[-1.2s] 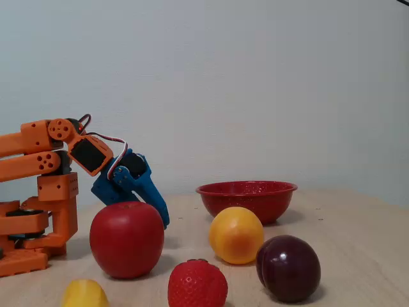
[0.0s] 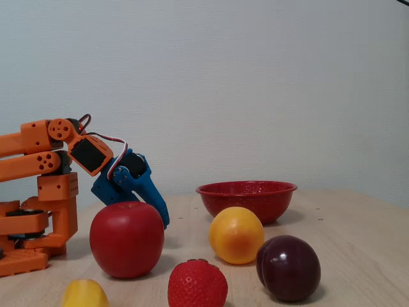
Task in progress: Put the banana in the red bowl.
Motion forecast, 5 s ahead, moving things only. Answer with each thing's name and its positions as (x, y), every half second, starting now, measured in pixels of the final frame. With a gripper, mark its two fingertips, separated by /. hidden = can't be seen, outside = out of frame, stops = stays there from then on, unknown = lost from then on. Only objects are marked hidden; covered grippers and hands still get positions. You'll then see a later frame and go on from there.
yellow banana: (84, 301) (84, 301) (84, 301) (84, 301) (84, 301) (84, 301) (84, 301) (84, 301) (76, 302) (63, 233) (48, 146)
blue robot gripper: (164, 230)/(168, 224) (171, 198)/(174, 191) (178, 171)/(182, 164) (185, 148)/(190, 141) (110, 217)/(115, 212) (5, 306)/(10, 306) (0, 306)/(90, 306) (18, 306)/(141, 306) (22, 306)/(107, 306) (26, 248)/(91, 240) (31, 174)/(84, 157)

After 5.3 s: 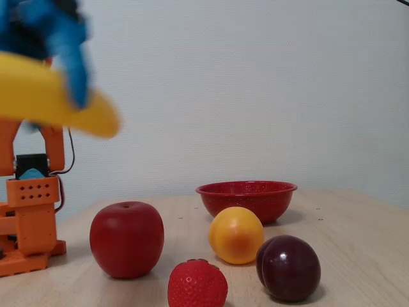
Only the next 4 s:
yellow banana: (40, 93) (206, 104) (229, 138) (224, 163) (248, 183) (247, 184) (245, 184) (243, 184) (241, 184)
blue robot gripper: (33, 129)/(81, 107) (212, 125)/(248, 109) (226, 155)/(253, 138) (221, 176)/(246, 162) (227, 181)/(261, 159) (202, 139)/(220, 126) (181, 115)/(186, 109) (175, 162)/(179, 156) (169, 209)/(173, 204)

